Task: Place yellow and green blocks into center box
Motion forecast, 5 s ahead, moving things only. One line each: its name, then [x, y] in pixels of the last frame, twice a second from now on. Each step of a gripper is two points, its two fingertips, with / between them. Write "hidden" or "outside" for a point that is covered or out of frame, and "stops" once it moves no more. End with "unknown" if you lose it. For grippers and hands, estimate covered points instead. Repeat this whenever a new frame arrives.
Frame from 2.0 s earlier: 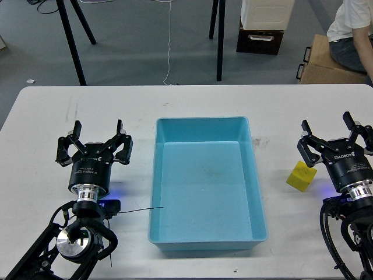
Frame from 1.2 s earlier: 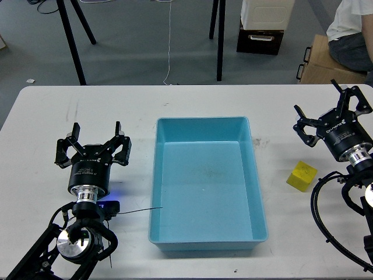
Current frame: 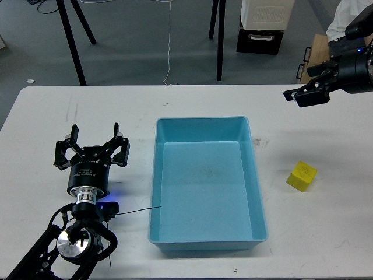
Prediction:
yellow block: [301, 176] [301, 176] [301, 176] [301, 177] [290, 177] [251, 165] [212, 154] [198, 168] [205, 182] [209, 184] [209, 184]
left gripper: [75, 125]/[117, 124] [75, 126]/[117, 124] [75, 127]/[116, 125] [73, 128]/[115, 126] [72, 128]/[114, 126] [70, 127]/[112, 124] [68, 126]/[110, 123] [65, 125]/[107, 122] [57, 115]/[100, 113] [19, 80]/[61, 79] [0, 50]/[18, 47]
right gripper: [286, 96]/[308, 71] [308, 152]/[327, 126] [300, 181]/[317, 158] [293, 186]/[309, 163] [284, 184]/[295, 168] [247, 174]/[255, 156] [210, 164]/[216, 144] [197, 178]/[202, 158] [194, 184]/[202, 156] [151, 115]/[170, 96] [143, 47]/[174, 37]

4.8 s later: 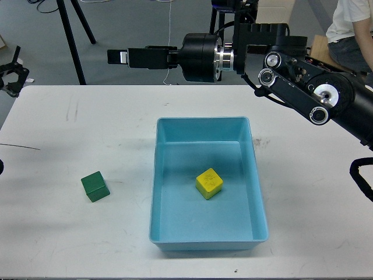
green block: [95, 187] [95, 187] [95, 187] [95, 187] [95, 187] [95, 187] [95, 187] [95, 173] [135, 121] [194, 130] [218, 159]
left gripper: [0, 50]/[18, 47] outside outside [60, 113]/[83, 132] [84, 152]/[102, 178] [84, 164]/[101, 190] [85, 175]/[100, 200] [86, 166]/[99, 182] [124, 112]/[137, 133] [186, 119]/[194, 143] [212, 148]/[217, 171]
right gripper: [109, 57]/[146, 50] [200, 32]/[221, 17] [280, 45]/[299, 21] [329, 90]/[355, 62] [346, 109]/[370, 83] [347, 110]/[371, 84] [348, 111]/[372, 85] [351, 117]/[372, 90] outside outside outside

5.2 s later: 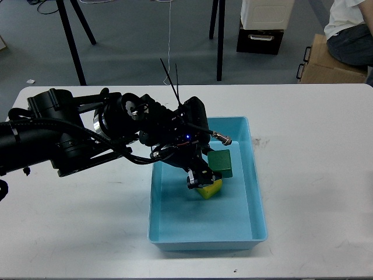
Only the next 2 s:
green block: [220, 164] [220, 174] [236, 209] [236, 223] [235, 223]
left gripper: [214, 153]/[219, 176] [214, 164]/[219, 186] [209, 145]/[216, 179] [189, 46]/[207, 46] [122, 39]/[144, 69]
right gripper: outside outside outside [368, 104]/[372, 82] [326, 70]/[370, 47]

